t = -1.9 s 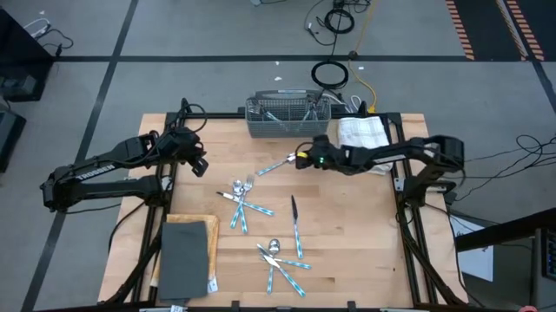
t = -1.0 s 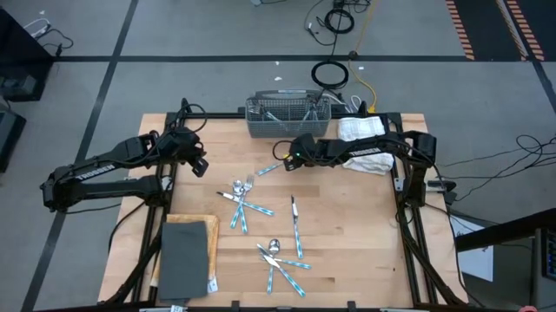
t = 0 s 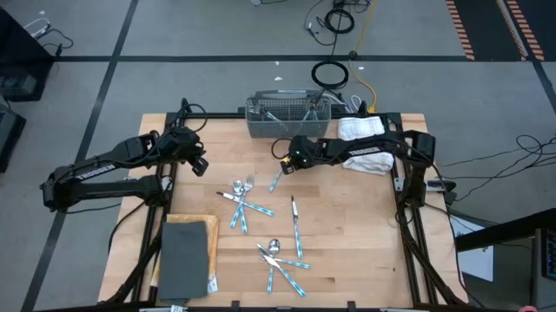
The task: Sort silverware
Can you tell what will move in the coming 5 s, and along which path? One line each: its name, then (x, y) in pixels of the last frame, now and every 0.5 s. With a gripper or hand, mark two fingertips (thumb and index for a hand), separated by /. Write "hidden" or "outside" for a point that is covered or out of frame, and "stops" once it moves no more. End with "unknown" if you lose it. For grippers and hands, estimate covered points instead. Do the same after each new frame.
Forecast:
fork with blue patterned handle: (281, 172) (279, 173) (279, 173) (279, 174) (278, 178) (281, 169) (291, 141) (301, 126) (308, 115) stops
robot's right gripper: (290, 161)/(290, 161) (288, 154)/(295, 152) (287, 156)/(295, 153) (280, 157)/(288, 154) (283, 162)/(285, 162) (280, 154)/(280, 154) (323, 102)/(323, 102) (336, 86)/(336, 86) (335, 86)/(335, 86) (322, 95)/(327, 93) (297, 115)/(304, 110)

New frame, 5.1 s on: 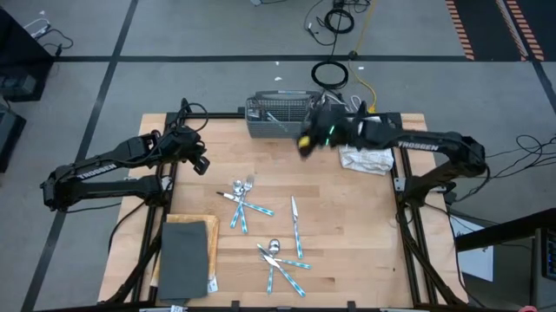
knife with blue patterned handle: (296, 227) (296, 227) (296, 227) (297, 227) (299, 216) (299, 162) (297, 106) (299, 86) (305, 92) (301, 99) (291, 108)
robot's right gripper: (293, 140)/(300, 134) (299, 210)/(308, 206) (296, 233)/(304, 229) (299, 239)/(307, 235) (304, 229)/(304, 229) (297, 176)/(297, 176) (295, 103)/(295, 103) (297, 87)/(297, 87) (302, 98)/(302, 98) (303, 104)/(305, 102) (294, 107)/(300, 103)

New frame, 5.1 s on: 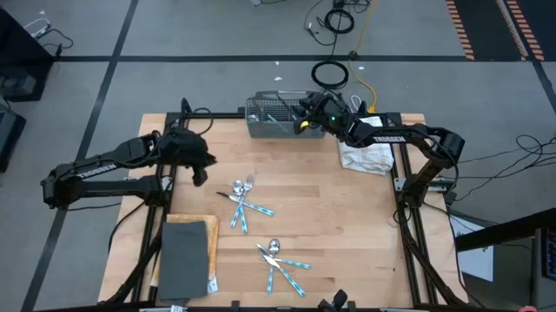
spoon with blue patterned handle: (241, 205) (241, 205) (241, 205) (242, 206) (248, 205) (255, 191) (259, 156) (270, 108) (290, 90) (309, 87) (318, 87)
knife with blue patterned handle: (246, 204) (246, 204) (246, 204) (247, 203) (251, 200) (257, 193) stops
fork with blue patterned handle: (242, 201) (242, 201) (242, 201) (243, 201) (249, 199) (255, 193) stops
robot's left gripper: (215, 159)/(216, 162) (229, 191)/(227, 195) (239, 206)/(234, 213) (245, 206)/(239, 211) (250, 210)/(248, 212) (259, 198)/(258, 198) (262, 160)/(261, 161) (271, 108)/(271, 108) (296, 93)/(295, 93) (311, 90)/(311, 90) (318, 90)/(318, 90)
robot's right gripper: (291, 106)/(297, 101) (291, 103)/(296, 96) (294, 114)/(299, 107) (294, 115)/(299, 108) (295, 118)/(300, 111) (307, 110)/(312, 103) (318, 111)/(323, 104) (343, 116)/(348, 111) (345, 119)/(350, 115) (342, 124)/(347, 120) (342, 125)/(347, 119)

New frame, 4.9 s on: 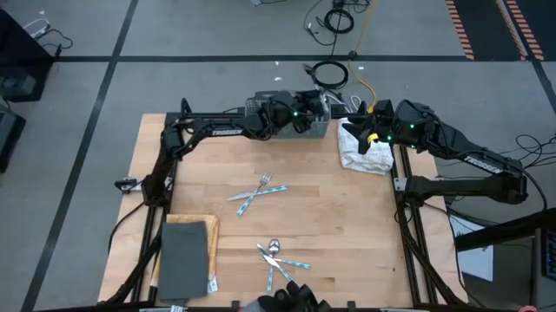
spoon with blue patterned handle: (320, 87) (312, 90) (312, 94) (314, 99) (314, 107) (314, 111) stops
robot's left gripper: (319, 91)/(318, 91) (310, 93)/(310, 93) (313, 98)/(313, 98) (319, 102)/(319, 102) (317, 105)/(316, 104) (321, 104)/(317, 103) (287, 72)/(288, 78) (250, 148)/(252, 154) (252, 178)/(254, 183) (263, 191)/(264, 196) (262, 190)/(263, 195)
robot's right gripper: (342, 124)/(347, 119) (342, 125)/(347, 119) (342, 124)/(346, 118) (341, 127)/(345, 121) (340, 131)/(343, 123) (339, 136)/(342, 128) (340, 139)/(343, 132) (339, 139)/(342, 132) (339, 139)/(342, 133) (339, 141)/(342, 135) (341, 144)/(344, 138)

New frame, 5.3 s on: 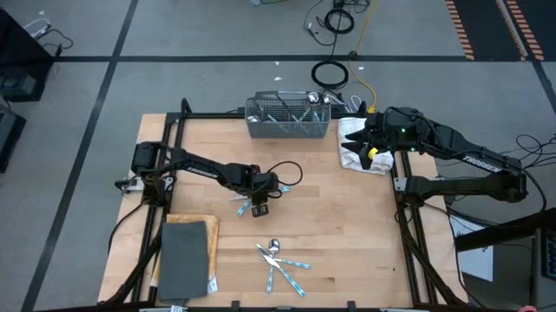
knife with blue patterned handle: (259, 194) (261, 188) (268, 153) (275, 118) (283, 82) (288, 78) (293, 83) (298, 88) (297, 97) (294, 105) (290, 112)
robot's left gripper: (263, 193)/(264, 198) (263, 196)/(263, 196) (269, 155)/(269, 156) (258, 89)/(258, 90) (282, 82)/(282, 83) (297, 77)/(296, 76) (299, 86)/(299, 86) (299, 92)/(298, 91) (297, 100)/(296, 100) (299, 105)/(295, 104) (295, 85)/(292, 87)

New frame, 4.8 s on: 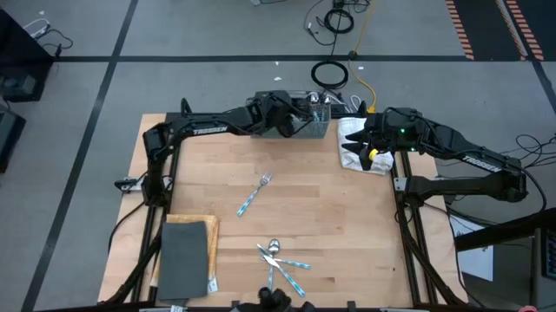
fork with blue patterned handle: (255, 194) (255, 194) (255, 194) (255, 194) (255, 194) (255, 194) (255, 194) (255, 194) (255, 194) (258, 193) (260, 167)
hand on the left: outside outside outside outside outside (488, 5)/(491, 11) outside outside (206, 49)/(212, 54) (148, 76)/(155, 80) (89, 103)/(98, 107)
robot's left gripper: (300, 99)/(296, 99) (265, 87)/(267, 93) (248, 150)/(252, 154) (251, 178)/(255, 181) (257, 183)/(260, 186) (257, 187)/(260, 191) (256, 178)/(259, 182) (254, 185)/(259, 190) (253, 185)/(260, 192) (256, 192)/(256, 192) (274, 170)/(274, 170)

